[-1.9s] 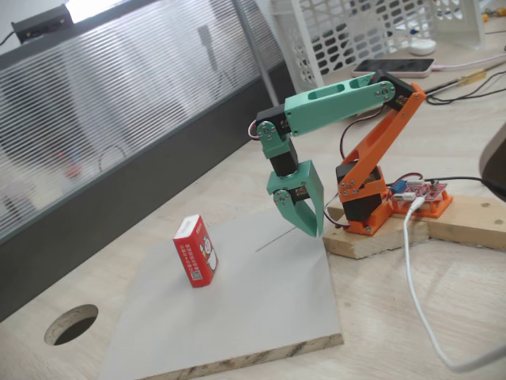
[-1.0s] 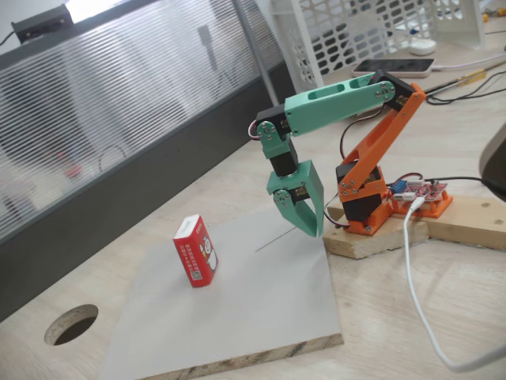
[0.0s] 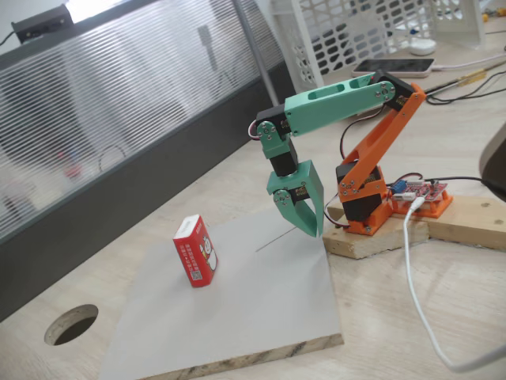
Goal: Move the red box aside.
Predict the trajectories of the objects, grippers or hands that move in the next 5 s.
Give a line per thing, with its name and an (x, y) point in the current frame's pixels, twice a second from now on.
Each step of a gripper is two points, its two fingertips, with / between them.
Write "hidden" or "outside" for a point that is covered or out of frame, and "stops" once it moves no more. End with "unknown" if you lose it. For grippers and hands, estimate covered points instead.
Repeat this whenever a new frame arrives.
green gripper: (315, 236)/(319, 235) (315, 236)/(319, 235) (315, 236)/(319, 235) (314, 235)/(319, 234) (308, 239)/(313, 238) (301, 245)/(305, 244) (290, 249)/(294, 248) (262, 249)/(266, 248) (235, 255)/(239, 254) stops

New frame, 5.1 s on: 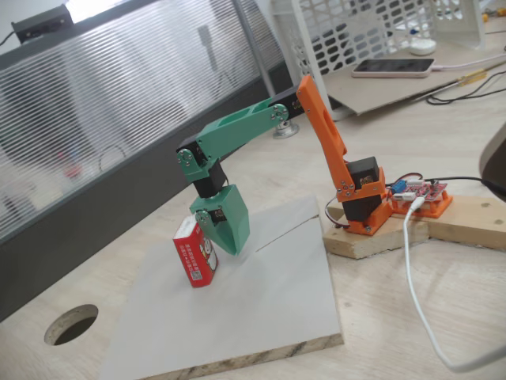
red tissue pack: (196, 251) (156, 275) (156, 275) (156, 275) (156, 275) (156, 275) (156, 275) (156, 275) (156, 275) (118, 289) (99, 300)
green gripper: (235, 255)/(239, 254) (125, 249)/(130, 250) (134, 253)/(140, 253) (180, 251)/(186, 252) (171, 261)/(176, 262) (179, 268)/(183, 268) (187, 268)/(191, 268) (187, 270)/(191, 269) (187, 284)/(191, 283) (136, 291)/(142, 292) (137, 292)/(142, 293)

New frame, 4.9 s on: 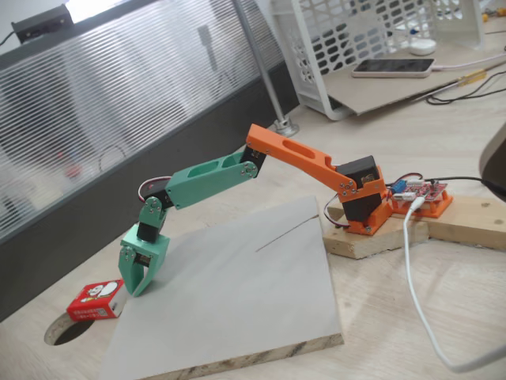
green gripper: (130, 294)/(136, 296) (161, 282)/(166, 282) (195, 272)/(200, 272) (195, 250)/(200, 250) (214, 226)/(219, 226) (247, 236)/(252, 235) (282, 239)/(287, 238) (295, 236)/(299, 235) (315, 237)/(319, 235) (316, 237)/(320, 236) (322, 233)/(326, 231)

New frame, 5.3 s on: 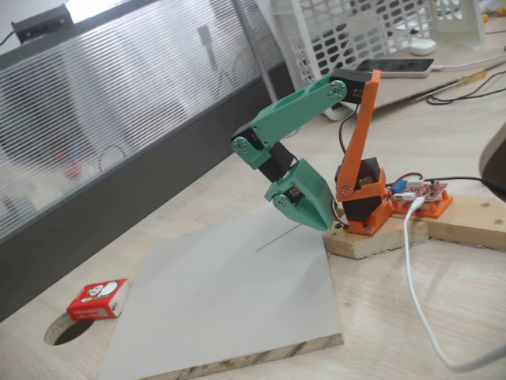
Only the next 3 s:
green gripper: (326, 230)/(330, 229) (326, 230)/(330, 229) (325, 230)/(329, 229) (320, 226)/(324, 225) (314, 222)/(319, 221) stops

